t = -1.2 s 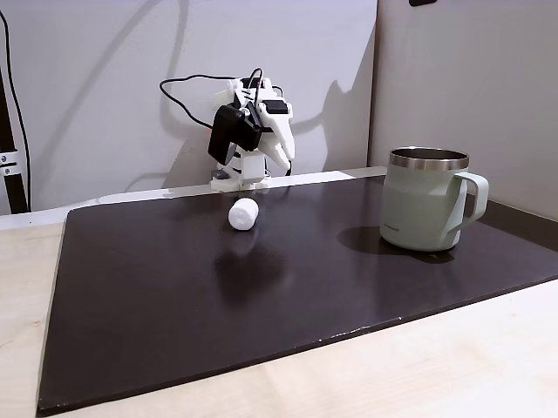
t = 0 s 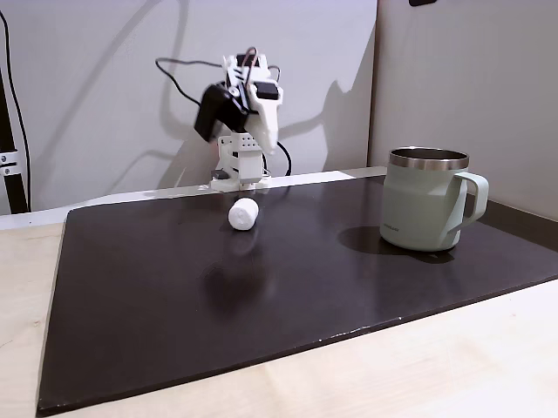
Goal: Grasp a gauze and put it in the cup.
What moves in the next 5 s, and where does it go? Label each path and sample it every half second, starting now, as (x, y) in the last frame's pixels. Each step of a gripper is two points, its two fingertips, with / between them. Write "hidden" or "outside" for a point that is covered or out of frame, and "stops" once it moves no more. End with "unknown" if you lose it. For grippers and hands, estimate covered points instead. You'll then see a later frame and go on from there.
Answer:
white gauze roll: (243, 213) (243, 213) (243, 213) (243, 213) (240, 213) (247, 184) (274, 112) (353, 90) (408, 98) (418, 111) hidden
white robot gripper: (270, 154)/(275, 147) (242, 133)/(261, 127) (234, 166)/(264, 162) (227, 199)/(267, 197) (224, 214)/(259, 213) (235, 191)/(260, 188) (262, 125)/(286, 122) (346, 106)/(370, 104) (405, 114)/(427, 109) (416, 128)/(447, 113) (417, 130)/(463, 102)

